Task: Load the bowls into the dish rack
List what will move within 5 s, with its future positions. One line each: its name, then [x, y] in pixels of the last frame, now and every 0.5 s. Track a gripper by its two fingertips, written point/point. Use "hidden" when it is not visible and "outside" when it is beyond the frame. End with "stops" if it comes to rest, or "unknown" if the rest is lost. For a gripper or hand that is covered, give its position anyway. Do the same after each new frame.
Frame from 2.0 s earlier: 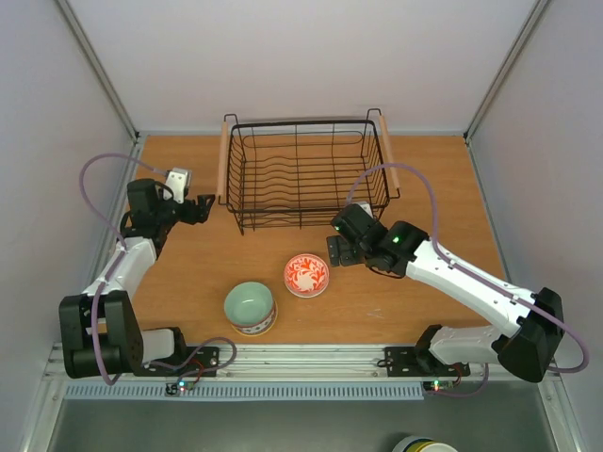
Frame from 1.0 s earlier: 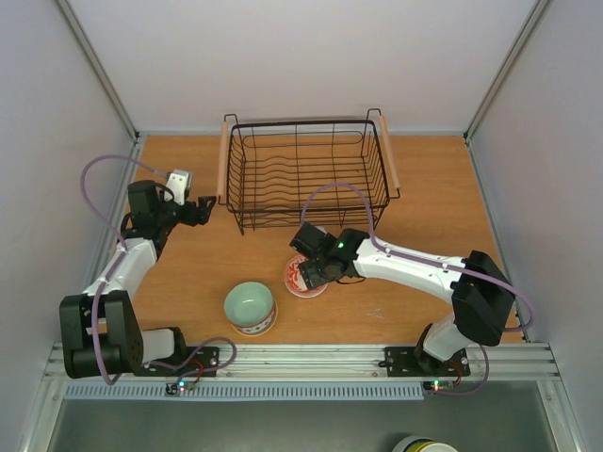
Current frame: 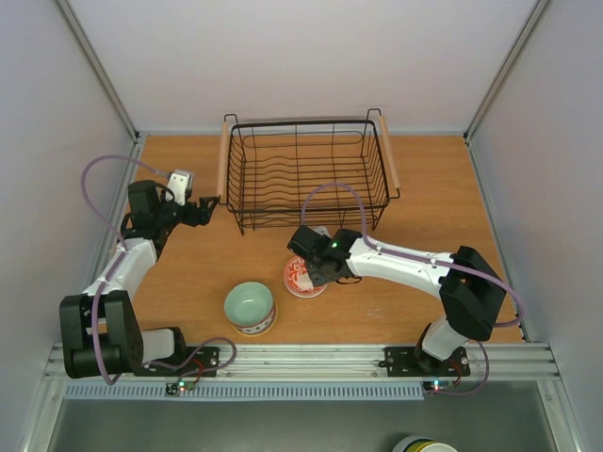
orange floral bowl: [305, 274] [311, 274] [291, 237] [266, 209] [265, 211] [264, 218] [263, 221] [261, 219] [260, 217] [277, 191] [331, 184]
robot's left gripper: [191, 189]/[216, 197] [192, 189]/[218, 198] [199, 156]/[223, 171] [243, 179]/[260, 193] [259, 199]/[261, 200] [258, 211]/[260, 212] [264, 215]/[265, 217] [264, 213]/[264, 214] [263, 211]/[263, 213] [255, 198]/[263, 215] [244, 192]/[260, 208]
robot's right gripper: [310, 269]/[313, 266] [316, 261]/[317, 261] [300, 222]/[300, 222] [275, 190]/[275, 190] [272, 184]/[272, 184] [272, 202]/[300, 174] [274, 211]/[285, 184] [272, 234]/[275, 206] [271, 227]/[272, 210] [271, 210]/[281, 189] [306, 178]/[324, 162]

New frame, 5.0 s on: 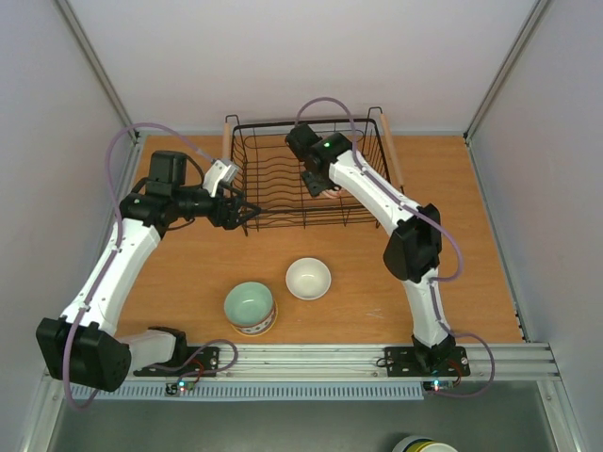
orange floral bowl: [332, 184] [357, 193] [361, 205] [361, 207] [361, 206] [361, 205] [361, 205] [361, 205] [361, 205] hidden [361, 205]
plain cream bowl: [308, 279] [308, 279] [308, 279] [308, 279] [308, 279] [308, 279] [308, 279] [311, 280] [314, 257] [308, 242] [297, 245]
robot's left gripper: [244, 192]/[260, 208] [245, 193]/[260, 209] [246, 193]/[261, 210] [247, 193]/[261, 210] [247, 193]/[261, 210] [248, 194]/[262, 210] [248, 194]/[262, 210] [249, 194]/[262, 210] [271, 215]/[282, 233] [280, 229]/[290, 250] [282, 231]/[290, 245]
robot's right gripper: [311, 182]/[328, 165] [338, 196]/[354, 179] [341, 207]/[358, 189] [330, 211]/[353, 189] [322, 194]/[350, 174] [312, 258]/[329, 240] [308, 274]/[322, 262] [315, 270]/[316, 269] [317, 238]/[319, 237] [312, 226]/[313, 225] [302, 230]/[303, 229]

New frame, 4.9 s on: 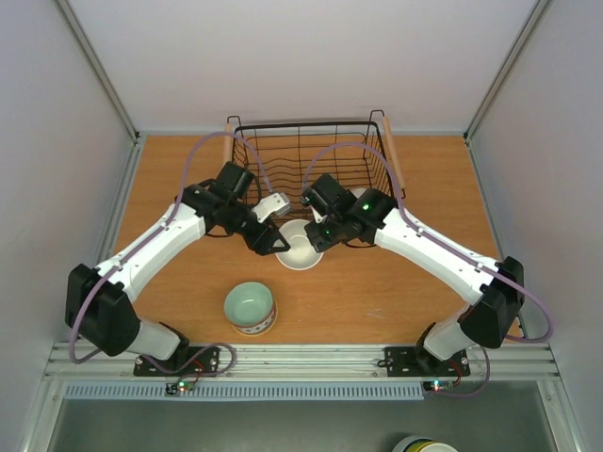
plain cream bowl: [299, 245] [287, 248] [284, 253] [280, 251] [275, 250] [272, 249] [296, 183] [333, 159] [356, 172] [359, 176] [356, 178]
robot's left gripper: [281, 230]/[290, 246] [283, 238]/[284, 238] [285, 239]/[286, 240] [281, 239]/[281, 240] [279, 237]/[279, 238] [273, 232]/[274, 233] [250, 190]/[274, 214] stops
robot's right gripper: [303, 230]/[304, 229] [291, 229]/[293, 227] [289, 257]/[308, 224] [283, 270]/[298, 240] [273, 266]/[284, 242] [274, 260]/[282, 247] [288, 183]/[310, 169] [310, 169]/[326, 153] [343, 182]/[357, 166] [341, 188]/[360, 165] [327, 184]/[349, 162]

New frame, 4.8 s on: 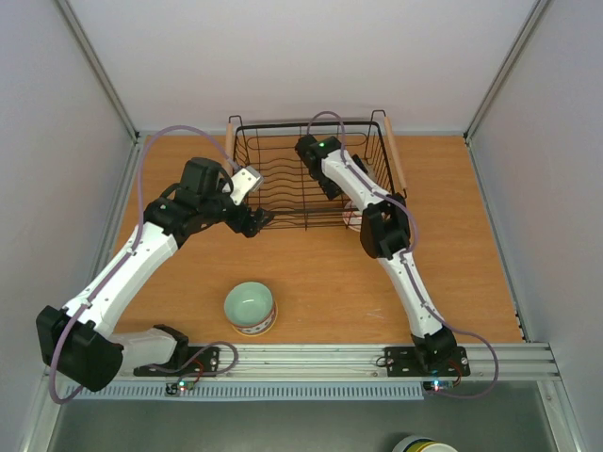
green bowl: [249, 304] [249, 304] [249, 304] [249, 304] [249, 304] [253, 304] [267, 279] [280, 242] [277, 230] [273, 234] [270, 240]
robot's left gripper: [250, 191]/[274, 215] [251, 191]/[274, 215] [245, 189]/[271, 212] [199, 174]/[234, 188] [197, 174]/[232, 186] [201, 175]/[235, 187] [227, 185]/[252, 204] [257, 204]/[272, 229] [271, 220]/[273, 222] [278, 222]/[280, 225] [278, 237]/[278, 239]
robot's right gripper: [335, 190]/[355, 167] [312, 168]/[339, 147] [279, 269]/[285, 255] [258, 292]/[263, 279] [253, 296]/[257, 286] [251, 291]/[251, 290] [261, 260]/[261, 259] [286, 223]/[286, 222] [281, 211]/[282, 210] [290, 223]/[309, 198] [288, 245]/[297, 217]

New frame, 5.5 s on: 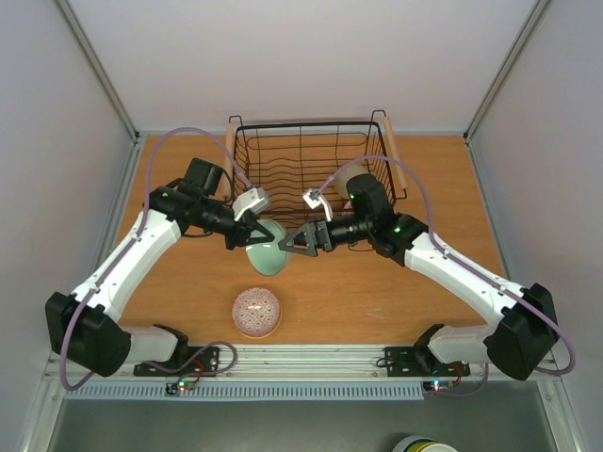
green bowl: [268, 247] [265, 246] [293, 189] [310, 165] [315, 167] [314, 171] [308, 176] [311, 179] stops
robot's left gripper: [274, 233]/[274, 236] [270, 233]/[271, 235] [238, 187]/[264, 210] [225, 178]/[255, 199] [229, 180]/[258, 201] [232, 182]/[261, 202] stops
robot's right gripper: [283, 253]/[284, 230] [281, 251]/[278, 237] [284, 190]/[299, 176] [289, 162]/[308, 146] [300, 172]/[314, 153] [301, 175]/[314, 156] [294, 185]/[309, 159] [291, 185]/[307, 158] [295, 176]/[312, 160] [279, 276]/[284, 263] [266, 303]/[270, 293]

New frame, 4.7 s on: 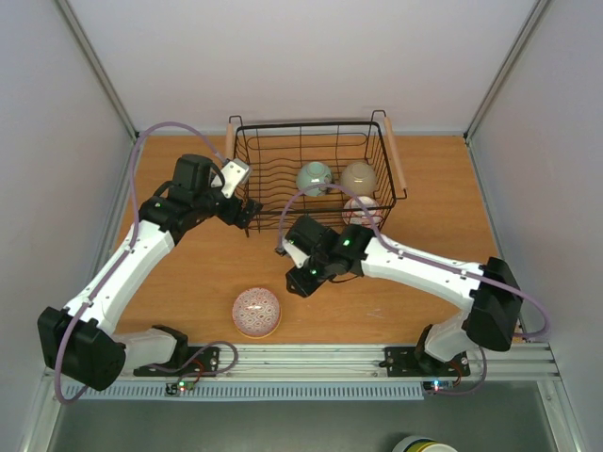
pink speckle-patterned bowl: [256, 312] [256, 312] [256, 312] [262, 310] [269, 282] [278, 249] [283, 233] [280, 238] [278, 244] [276, 246] [275, 248]
red diamond-patterned bowl with yellow rim: [257, 315] [257, 315] [257, 315] [264, 315] [278, 305] stops
robot's left gripper: [234, 182]/[262, 203] [234, 182]/[262, 204] [234, 182]/[262, 204] [234, 182]/[262, 204] [247, 194]/[270, 218] [261, 206]/[277, 232] [271, 219]/[281, 238] [272, 221]/[273, 222] [275, 229]/[276, 230] stops
robot's right gripper: [277, 288]/[282, 278] [263, 304]/[267, 293] [260, 302]/[263, 297] [263, 294]/[263, 294] [272, 262]/[272, 262] [294, 229]/[294, 229] [289, 212]/[289, 212] [285, 217]/[285, 217] [279, 244]/[296, 216] [276, 257]/[289, 232] [276, 254]/[280, 239]

